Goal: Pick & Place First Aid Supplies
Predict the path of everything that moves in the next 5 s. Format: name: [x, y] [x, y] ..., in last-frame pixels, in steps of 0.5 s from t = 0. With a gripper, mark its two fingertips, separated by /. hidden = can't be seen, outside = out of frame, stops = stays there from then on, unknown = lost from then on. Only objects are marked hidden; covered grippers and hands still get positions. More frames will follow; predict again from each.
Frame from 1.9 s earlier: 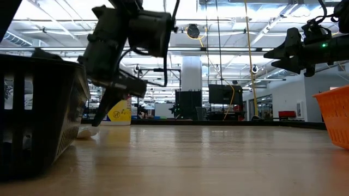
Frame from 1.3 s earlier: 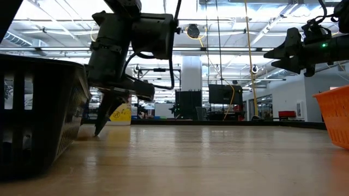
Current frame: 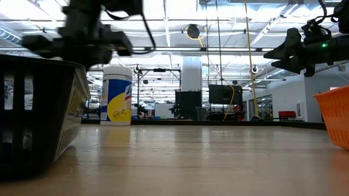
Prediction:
robot's left gripper: [71, 91]/[71, 91] outside outside outside outside outside outside outside [4, 134]/[5, 134] [32, 96]/[32, 96] outside

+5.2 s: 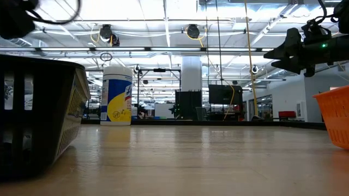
robot's left gripper: outside outside outside outside [3, 87]/[3, 74] outside outside [3, 138]/[3, 138] [26, 110]/[26, 110] [18, 79]/[18, 79] outside

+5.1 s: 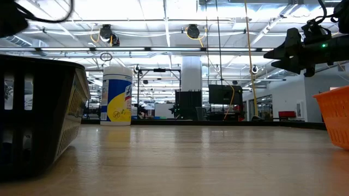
robot's left gripper: outside outside outside [77, 74]/[88, 56] [113, 76]/[116, 72] [94, 85]/[99, 85] [92, 76]/[96, 74] [89, 66]/[94, 62] stops

